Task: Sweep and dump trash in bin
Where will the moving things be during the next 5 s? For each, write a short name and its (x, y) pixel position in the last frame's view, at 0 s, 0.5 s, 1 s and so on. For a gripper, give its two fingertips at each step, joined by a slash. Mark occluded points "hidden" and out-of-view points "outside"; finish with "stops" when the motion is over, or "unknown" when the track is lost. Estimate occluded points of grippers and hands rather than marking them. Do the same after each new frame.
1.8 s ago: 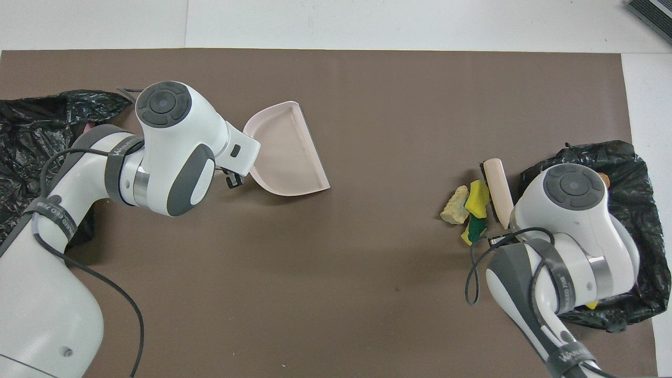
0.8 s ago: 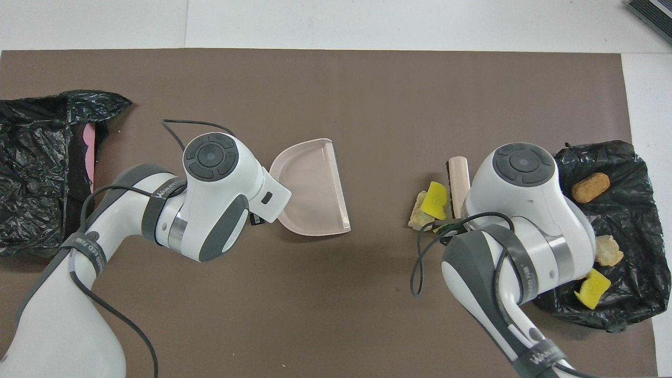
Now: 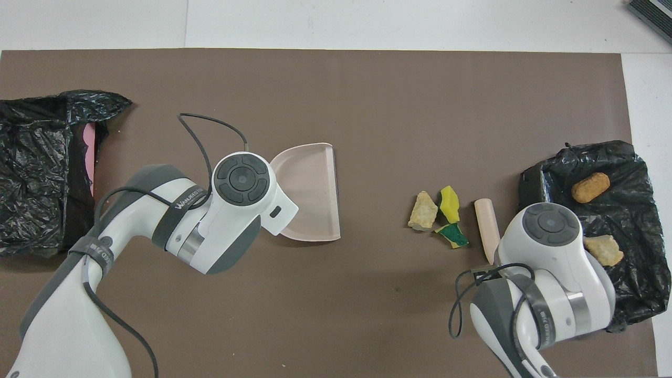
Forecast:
pale pink dustpan: (294, 195) (292, 196) (289, 198) (287, 201) (286, 202) (286, 202) (284, 202) (277, 201) (224, 182) (110, 179) (9, 179)
beige hand brush: (498, 260) (434, 272) (378, 273) (360, 263) (395, 239) (399, 225) (344, 241) (374, 259) (366, 311) (355, 330) (350, 335)
tan bread piece: (423, 212) (390, 208) (366, 191) (350, 182) (349, 182) (350, 182) (296, 183) (277, 182) (223, 162) (109, 159) (7, 161)
yellow-green sponge piece: (449, 204) (411, 209) (376, 202) (351, 202) (343, 208) (343, 207) (305, 203) (289, 201) (237, 182) (124, 181) (17, 186)
yellow-green sponge piece: (452, 234) (406, 239) (355, 239) (319, 234) (310, 227) (311, 228) (294, 230) (282, 227) (233, 207) (120, 209) (15, 218)
robot's left gripper: (255, 203)/(253, 189) (253, 206)/(251, 192) (250, 208)/(248, 194) (249, 208)/(247, 195) (245, 212)/(243, 199) (245, 213)/(243, 199) (244, 215)/(241, 201) (239, 213)/(236, 199) (185, 194)/(181, 181) (66, 187)/(63, 171) outside
robot's right gripper: (504, 284)/(493, 285) (439, 296)/(429, 297) (370, 300)/(360, 300) (338, 297)/(327, 296) (415, 263)/(403, 264) (415, 241)/(405, 245) (346, 264)/(335, 266) (370, 278)/(358, 278) (378, 354)/(365, 355) (361, 360)/(350, 360) (356, 364)/(345, 365)

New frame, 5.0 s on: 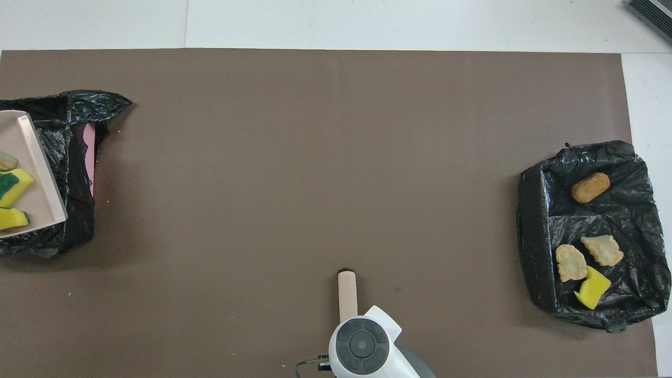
pale pink dustpan: (4, 178) (1, 201) (1, 184) hidden hidden hidden hidden hidden (38, 147) (135, 138) (209, 123)
beige hand brush: (350, 335) (354, 319) stops
tan bread piece: (2, 162) hidden hidden (45, 145) (45, 145) (44, 144) (43, 144) (43, 144) (43, 144) (43, 144) hidden
robot's left gripper: outside outside outside outside outside outside outside outside outside (87, 161)/(77, 147) (193, 161)/(178, 155)
robot's right gripper: (356, 364)/(345, 365) (360, 350)/(348, 350) (371, 339)/(332, 342) (370, 290)/(328, 289) (442, 215)/(398, 209) (552, 170)/(501, 167) (657, 188)/(594, 185) (648, 194)/(585, 193) stops

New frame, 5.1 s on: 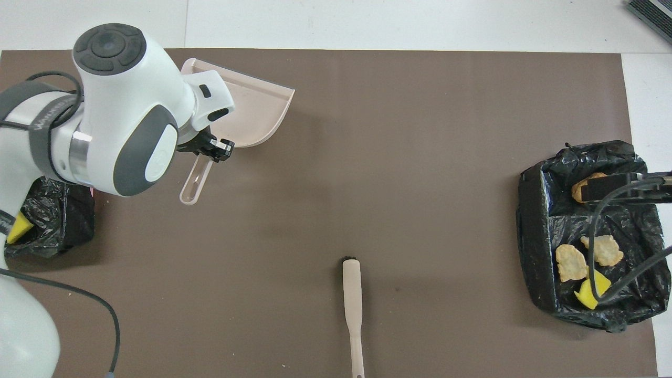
pale pink dustpan: (226, 120) (295, 127) (316, 134) (332, 139) (339, 143) (344, 149) stops
robot's left gripper: (217, 156)/(202, 151) (294, 160)/(280, 159) (317, 166)/(303, 166) (339, 171)/(326, 172) (346, 172)/(332, 173) (356, 177)/(328, 179) (321, 147)/(280, 148) (231, 123)/(182, 121) (162, 142)/(103, 137) (136, 172)/(71, 167) (137, 173)/(71, 168)

